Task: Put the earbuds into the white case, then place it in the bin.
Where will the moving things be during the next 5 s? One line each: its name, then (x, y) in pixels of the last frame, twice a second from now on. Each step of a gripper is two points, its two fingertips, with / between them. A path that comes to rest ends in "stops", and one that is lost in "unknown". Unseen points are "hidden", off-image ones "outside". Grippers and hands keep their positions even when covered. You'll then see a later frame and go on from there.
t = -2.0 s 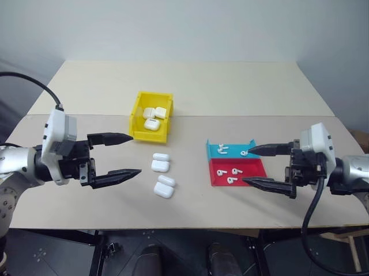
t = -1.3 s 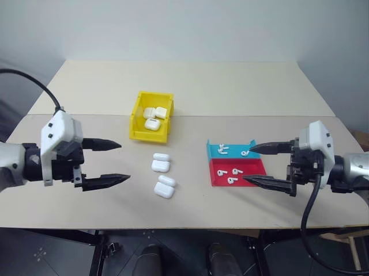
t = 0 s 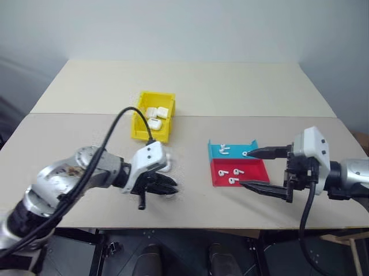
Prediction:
white earbud charging case: (165, 187) hidden hidden hidden (145, 177) (148, 177) (148, 176) (149, 168) (149, 158) (150, 149) (169, 146)
left gripper: (178, 184)/(178, 191) (182, 187)/(184, 192) (175, 187)/(178, 191) (156, 184)/(158, 189) (137, 184)/(140, 193) (130, 168)/(142, 188) (139, 168)/(147, 191) (144, 162)/(152, 183) (148, 153)/(155, 174) (151, 145)/(158, 166) (168, 139)/(178, 166)
right gripper: (246, 154)/(239, 183) (245, 156)/(237, 184) (244, 157)/(236, 186) (244, 159)/(236, 187) (244, 162)/(236, 190) (243, 161)/(235, 189) (242, 163)/(234, 191) (243, 160)/(235, 188) (246, 156)/(238, 184) (248, 152)/(240, 181) (237, 165)/(235, 180)

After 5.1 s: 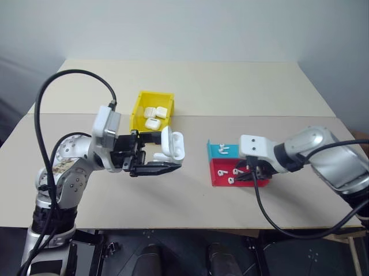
white earbud charging case: (172, 145) (173, 155) (174, 163) (171, 161) (178, 150) (191, 136) (197, 135) (198, 136) (199, 137) (197, 136) (194, 129)
white earbud: (232, 180) (232, 179) (232, 179) (231, 175) (226, 145) (215, 110) (210, 115) (206, 121) (203, 123) (202, 128) (198, 121)
left gripper: (172, 137)/(182, 166) (172, 145)/(182, 176) (172, 152)/(182, 185) (170, 149)/(181, 184) (177, 139)/(187, 174) (190, 129)/(200, 160) (195, 129)/(204, 159) (196, 131)/(205, 159) (197, 131)/(206, 160) (195, 130)/(205, 159) (192, 122)/(202, 152)
right gripper: (235, 167)/(234, 179) (234, 171)/(232, 181) (233, 174)/(231, 182) (231, 171)/(229, 178) (225, 141)/(220, 149) (215, 107)/(207, 115) (210, 111)/(202, 120) (205, 116)/(198, 125) (204, 116)/(196, 128) (213, 111)/(202, 133) (237, 104)/(227, 128)

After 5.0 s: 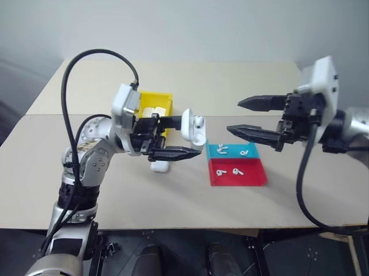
white earbud charging case: (194, 129) (181, 130) (177, 128) (174, 128) (173, 128) (173, 129) (173, 129) (173, 127) (176, 125) (186, 121) (191, 120)
white earbud: (198, 121) (185, 122) (180, 120) (178, 119) (177, 120) (176, 121) (176, 121) (177, 119) (180, 117) (190, 114) (195, 113)
white earbud: (222, 152) (219, 151) (219, 151) (219, 151) (219, 151) (219, 151) (220, 140) (221, 121) (222, 101) (215, 97) (198, 112)
left gripper: (192, 122)/(202, 152) (180, 124)/(191, 151) (177, 122)/(188, 150) (174, 122)/(186, 150) (173, 123)/(185, 150) (173, 124)/(184, 151) (173, 123)/(184, 151) (173, 122)/(184, 150) (175, 120)/(186, 147) (185, 116)/(195, 142) (190, 116)/(199, 141)
right gripper: (237, 104)/(227, 128) (220, 128)/(219, 140) (216, 138)/(217, 148) (215, 146)/(217, 154) (216, 147)/(218, 154) (217, 147)/(220, 154) (219, 136)/(220, 142) (221, 116)/(220, 122) (223, 96)/(220, 102) (216, 91)/(211, 98) (199, 107)/(193, 114)

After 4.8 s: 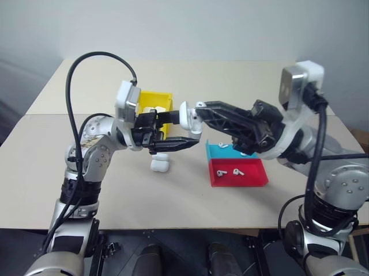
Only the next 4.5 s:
white earbud charging case: (191, 120) (191, 121) (191, 120) (191, 120) (194, 122) (207, 130) (208, 132) (186, 117) (154, 109) (154, 124)
white earbud: (195, 113) (195, 113) (194, 113) (195, 113) (198, 116) (211, 124) hidden hidden hidden hidden
white earbud: (199, 108) (195, 118) (195, 121) (196, 124) (199, 128) (212, 135) hidden hidden hidden hidden
left gripper: (190, 116)/(199, 141) (190, 117)/(199, 142) (190, 116)/(199, 140) (190, 116)/(199, 141) (193, 119)/(202, 143) (206, 126)/(213, 150) (207, 126)/(211, 150) (184, 112)/(193, 133) (149, 108)/(163, 116) (137, 110)/(160, 111)
right gripper: (201, 103)/(194, 109) (197, 113)/(190, 120) (193, 114)/(188, 124) (207, 115)/(203, 126) (220, 110)/(218, 117) (193, 111)/(192, 114) (205, 121)/(204, 124) (226, 121)/(225, 124) (221, 124)/(220, 126) (219, 130)/(218, 132)

